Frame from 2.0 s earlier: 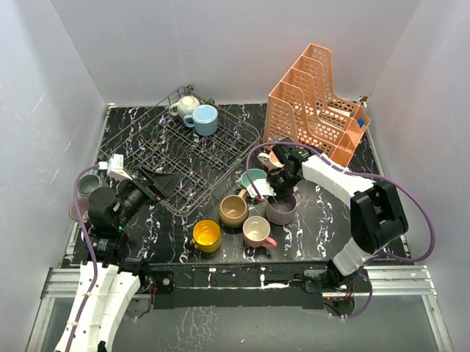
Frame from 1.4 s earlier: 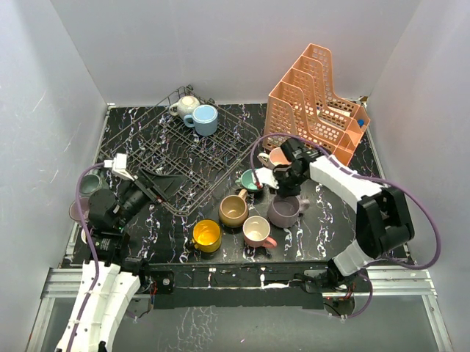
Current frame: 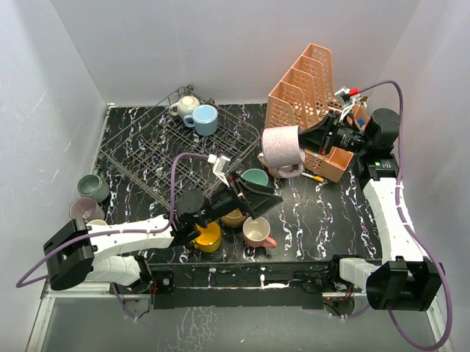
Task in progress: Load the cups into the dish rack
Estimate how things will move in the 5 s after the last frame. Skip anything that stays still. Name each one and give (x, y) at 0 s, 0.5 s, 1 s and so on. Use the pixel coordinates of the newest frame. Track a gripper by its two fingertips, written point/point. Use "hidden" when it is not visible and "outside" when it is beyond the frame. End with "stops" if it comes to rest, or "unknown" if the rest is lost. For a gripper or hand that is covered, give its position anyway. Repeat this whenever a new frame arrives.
lavender textured mug: (282, 149) (288, 146) (291, 144) (273, 140) (240, 135) (213, 130) (215, 128) (217, 126) (220, 128) (227, 135) (229, 138)
robot's left gripper: (274, 189)/(282, 196) (293, 168)/(299, 172) (304, 164)/(306, 165) (300, 165)/(302, 166) (270, 161)/(272, 162) (227, 152)/(229, 151) (214, 149)/(217, 149) (209, 143)/(212, 143) (212, 143)/(215, 143) (215, 147)/(218, 148) (215, 147)/(218, 149)
robot's right gripper: (291, 137)/(292, 136) (291, 139)/(291, 138) (292, 137)/(292, 137) (292, 143)/(292, 141) (294, 161)/(298, 149) (299, 164)/(307, 151) (302, 177)/(312, 165) (308, 180)/(319, 169) stops

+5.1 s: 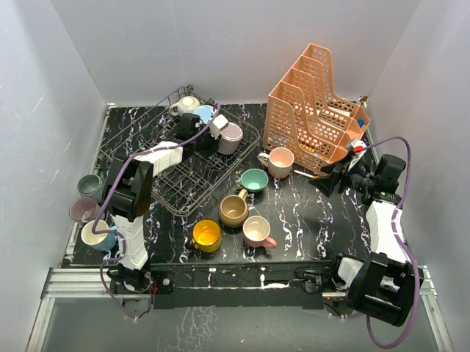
robot's left gripper: (215, 147)/(217, 149) (214, 143)/(216, 146) (213, 140)/(215, 142) (210, 139)/(214, 143) (204, 139)/(208, 142) (209, 138)/(212, 140) (210, 137)/(216, 141) (205, 133)/(214, 137) (207, 136)/(208, 136) (213, 150)/(214, 150) (211, 134)/(211, 134)

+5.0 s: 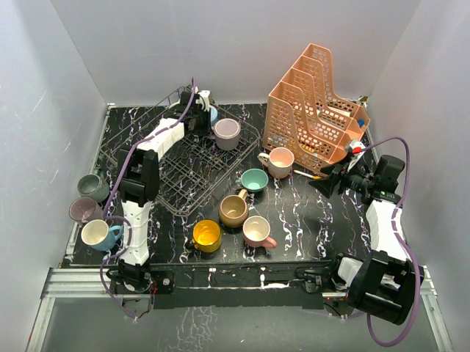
peach and cream mug: (278, 162) (278, 162) (278, 162) (278, 162) (278, 162) (278, 162) (278, 162) (278, 162) (278, 162) (280, 164) (286, 170)
robot's left gripper: (210, 133)/(211, 133) (209, 135)/(209, 135) (179, 138)/(198, 138) (169, 171)/(186, 169) (180, 179)/(193, 175) (184, 178)/(194, 172) stops
robot's right gripper: (309, 180)/(320, 169) (309, 180)/(320, 169) (310, 181)/(321, 169) (309, 191)/(320, 176) (303, 193)/(308, 173) (281, 176)/(286, 157) (279, 162)/(295, 152) (287, 155)/(298, 153) (288, 154)/(296, 152) (289, 158)/(293, 157) (297, 162)/(299, 162)

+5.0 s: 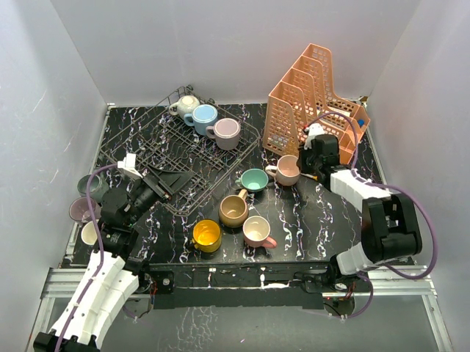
peach and cream mug: (286, 170) (297, 168) (293, 171) (291, 161) (292, 153) (292, 152) (294, 154) (293, 159) (291, 165) (291, 167) (282, 162)
robot's left gripper: (188, 179)/(193, 172) (202, 179)/(205, 171) (252, 189)/(258, 180) (271, 180)/(270, 163) (288, 165)/(285, 151) (294, 163)/(292, 155) (300, 168)/(299, 165) (298, 176)/(298, 174) (295, 178)/(295, 172) (295, 182)/(295, 177) (289, 179)/(289, 177)
robot's right gripper: (298, 163)/(300, 162) (308, 161)/(310, 160) (303, 162)/(305, 162) (301, 148)/(302, 147) (301, 139)/(302, 137) (303, 139)/(303, 137) (305, 140)/(306, 137) (300, 152)/(303, 145) (299, 156)/(300, 153) (300, 156)/(301, 153) (297, 166)/(300, 149)

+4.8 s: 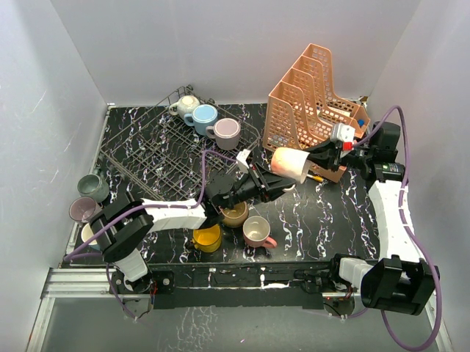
peach and cream mug: (290, 166) (266, 153) (230, 136) (196, 121) (177, 118) (173, 117) (170, 117) stops
robot's left gripper: (295, 181)/(295, 179) (273, 170)/(273, 169) (238, 152)/(239, 151) (205, 137)/(206, 135) (184, 133)/(186, 131) (176, 132)/(178, 131) (171, 133)/(173, 131) (170, 132)/(172, 130) (172, 132)/(175, 131) (173, 133)/(179, 129) (168, 129)/(176, 125)
robot's right gripper: (300, 155)/(301, 152) (295, 175)/(301, 153) (296, 188)/(304, 169) (299, 185)/(310, 168) (300, 184)/(313, 168) stops

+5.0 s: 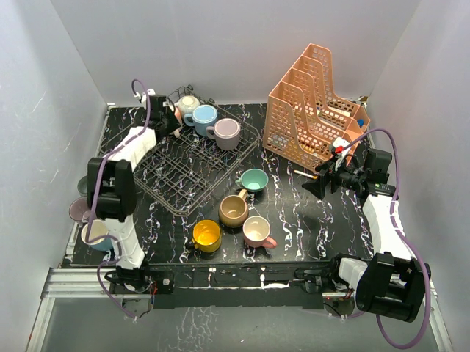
pink mug with white interior: (258, 232) (258, 232) (258, 232) (258, 232) (258, 232) (258, 232) (258, 232) (261, 235) (266, 236) (272, 228) (279, 219)
robot's left gripper: (167, 129)/(175, 124) (154, 140)/(174, 129) (160, 162)/(177, 152) (166, 173)/(180, 162) (169, 177)/(180, 166) (168, 181)/(179, 170) (167, 185)/(178, 174) (166, 185)/(178, 174) (167, 185)/(178, 174) (176, 183)/(183, 173) (185, 180)/(187, 171)
robot's right gripper: (302, 184)/(315, 168) (301, 187)/(313, 171) (296, 199)/(304, 177) (286, 199)/(286, 171) (269, 218)/(257, 194) (254, 229)/(245, 219) (248, 229)/(240, 221) (250, 231)/(245, 227) (253, 230)/(251, 228) (272, 215)/(271, 212) (279, 205)/(280, 202)

